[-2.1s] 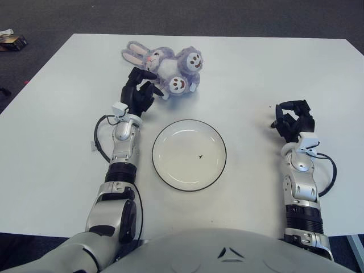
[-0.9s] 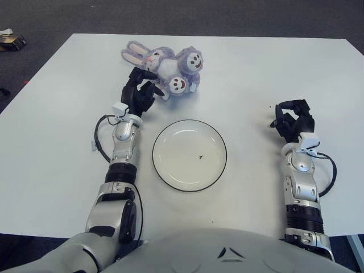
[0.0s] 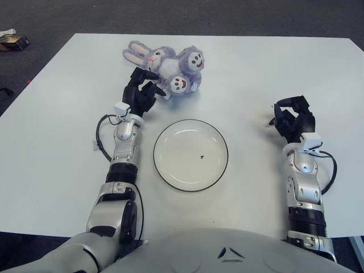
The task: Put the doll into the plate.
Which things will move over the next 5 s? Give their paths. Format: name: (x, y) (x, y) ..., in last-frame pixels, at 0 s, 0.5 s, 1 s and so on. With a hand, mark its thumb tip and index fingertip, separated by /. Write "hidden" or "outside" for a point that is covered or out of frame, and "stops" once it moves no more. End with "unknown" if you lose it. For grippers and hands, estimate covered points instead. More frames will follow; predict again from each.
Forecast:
left robot hand: (166, 95)/(159, 78) (163, 88)/(158, 73) (161, 82)/(158, 68) (163, 84)/(157, 66) (165, 85)/(157, 62) (166, 83)/(161, 50) (163, 78)/(161, 34) (159, 69)/(158, 18) (158, 76)/(162, 22) (153, 77)/(168, 23) (150, 72)/(170, 19)
right robot hand: (276, 104)/(276, 104) (271, 103)/(273, 101) (266, 101)/(269, 98) (261, 102)/(265, 99) (257, 104)/(261, 101) (254, 106)/(259, 102) (253, 107)/(258, 103) (253, 109)/(257, 104) (251, 110)/(256, 105) (251, 111)/(255, 106) (251, 113)/(255, 108)

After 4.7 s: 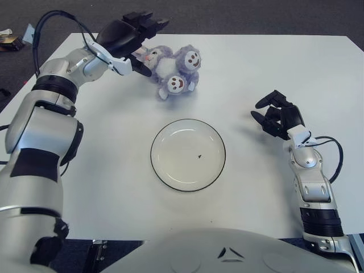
left robot hand: (151, 75)/(169, 20) (150, 71)/(170, 18) (150, 69)/(173, 20) (152, 73)/(173, 27) (158, 77)/(175, 34) (163, 78)/(177, 40) (165, 78)/(180, 43) (163, 81)/(180, 49) (162, 81)/(179, 52) (162, 81)/(178, 54) (161, 81)/(177, 56)
right robot hand: (251, 111)/(255, 107) (251, 114)/(255, 109) (251, 114)/(255, 110) (251, 116)/(256, 112) (252, 118)/(257, 113) (252, 119)/(257, 115) (251, 121)/(256, 117) (250, 125)/(254, 119) (251, 125)/(255, 119) stops

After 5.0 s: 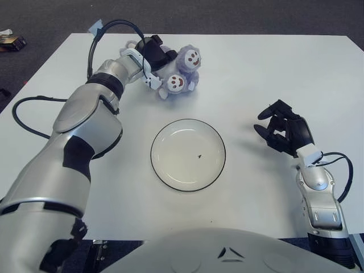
purple plush rabbit doll: (166, 68) (166, 68) (167, 69) (168, 69) (171, 70) (175, 72) (182, 76) (189, 79) (201, 84) (207, 88) (213, 91)
left robot hand: (161, 81)/(177, 56) (161, 81)/(177, 57) (163, 81)/(177, 59) (167, 81)/(179, 59) (174, 83)/(181, 60) (182, 85)/(185, 63) (189, 84)/(190, 66) (197, 84)/(197, 69) (208, 86)/(208, 73) (213, 88)/(214, 75) (218, 91)/(219, 78)

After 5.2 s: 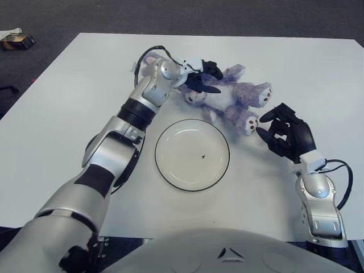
purple plush rabbit doll: (215, 93) (226, 94) stops
left robot hand: (221, 92)/(221, 78) (218, 94)/(230, 72) (209, 101)/(230, 70) (198, 105)/(223, 68) (195, 101)/(220, 60) (193, 98)/(218, 57) (191, 96)/(215, 55) (196, 100)/(218, 59) (203, 104)/(224, 64) (206, 108)/(225, 69) (210, 109)/(228, 69)
right robot hand: (257, 129)/(260, 121) (260, 126)/(266, 119) (260, 126)/(267, 119) (260, 126)/(267, 120) (260, 126)/(266, 120) (258, 128)/(265, 121) (257, 128)/(264, 122) (256, 129)/(263, 123) (254, 130)/(261, 124) stops

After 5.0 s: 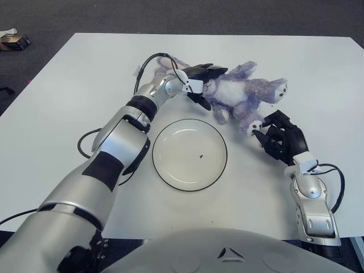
purple plush rabbit doll: (227, 93) (227, 93) (229, 92) (230, 92) (231, 91) (232, 91) (230, 91) (227, 90) (225, 90) (224, 89) (219, 87)
left robot hand: (210, 109)/(228, 69) (212, 110)/(229, 69) (215, 111)/(229, 68) (218, 111)/(230, 67) (217, 108)/(232, 68) (217, 106)/(234, 69) (216, 106)/(232, 71) (215, 105)/(228, 76) (215, 105)/(226, 77) (213, 104)/(225, 77) (209, 101)/(220, 76)
right robot hand: (252, 131)/(260, 125) (252, 131)/(260, 125) (251, 130)/(260, 125) (251, 130)/(259, 125) (252, 132)/(257, 126) (252, 133)/(257, 126) (251, 134)/(256, 127) (251, 135)/(254, 128) stops

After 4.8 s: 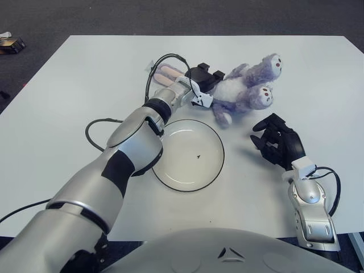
purple plush rabbit doll: (223, 89) (214, 85) (205, 82) (196, 77) (195, 72) (195, 76) (193, 86) (189, 101) (186, 117) (185, 125) (184, 132)
left robot hand: (213, 103)/(224, 77) (203, 99)/(213, 74) (193, 95)/(202, 71) (184, 90)/(192, 66) (179, 85)/(192, 60) (175, 89)/(191, 63) (169, 98)/(188, 71) (163, 111)/(185, 83) (158, 124)/(183, 97) (157, 134)/(183, 106) (155, 138)/(183, 112)
right robot hand: (250, 136)/(253, 129) (250, 135)/(253, 128) (250, 133)/(253, 127) (250, 132)/(253, 126) (249, 129)/(252, 124) (249, 127)/(251, 122) (247, 124)/(250, 119) (247, 122)/(250, 117) stops

